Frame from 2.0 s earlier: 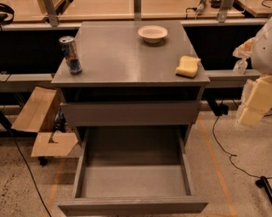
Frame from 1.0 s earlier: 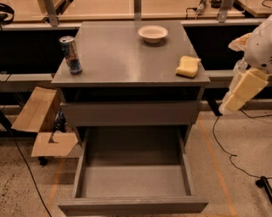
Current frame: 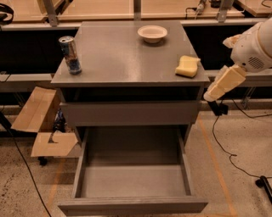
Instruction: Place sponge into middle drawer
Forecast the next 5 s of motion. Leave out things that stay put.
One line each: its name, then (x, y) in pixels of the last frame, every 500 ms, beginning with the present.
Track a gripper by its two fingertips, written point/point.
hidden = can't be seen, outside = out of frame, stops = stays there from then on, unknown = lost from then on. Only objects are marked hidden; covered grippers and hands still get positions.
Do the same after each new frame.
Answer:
yellow sponge: (188, 67) (188, 67) (188, 67) (188, 67) (188, 67) (188, 67) (188, 67) (189, 67) (191, 67) (190, 71) (189, 80)
robot gripper: (207, 98)/(207, 94) (199, 91)/(199, 88) (195, 87)/(195, 84) (189, 85)/(189, 81) (178, 83)/(179, 79) (174, 81)/(174, 78) (176, 76)/(175, 74) (180, 72)/(180, 69) (184, 71)/(182, 67) (183, 74)/(182, 68) (182, 83)/(182, 76)

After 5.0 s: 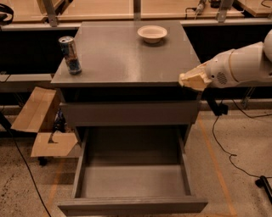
yellow sponge: (189, 80) (187, 85) (179, 98) (168, 117) (161, 128) (156, 135) (151, 142) (147, 150) (142, 158) (140, 162) (139, 169)
robot gripper: (182, 83)/(182, 76) (179, 87)/(179, 80) (173, 101)/(173, 94) (162, 120)/(163, 113) (156, 131)/(157, 124) (152, 139)/(153, 132) (148, 147)/(150, 139) (144, 155)/(145, 148) (139, 163)/(141, 156) (137, 168)/(139, 160) (136, 174)/(137, 167)

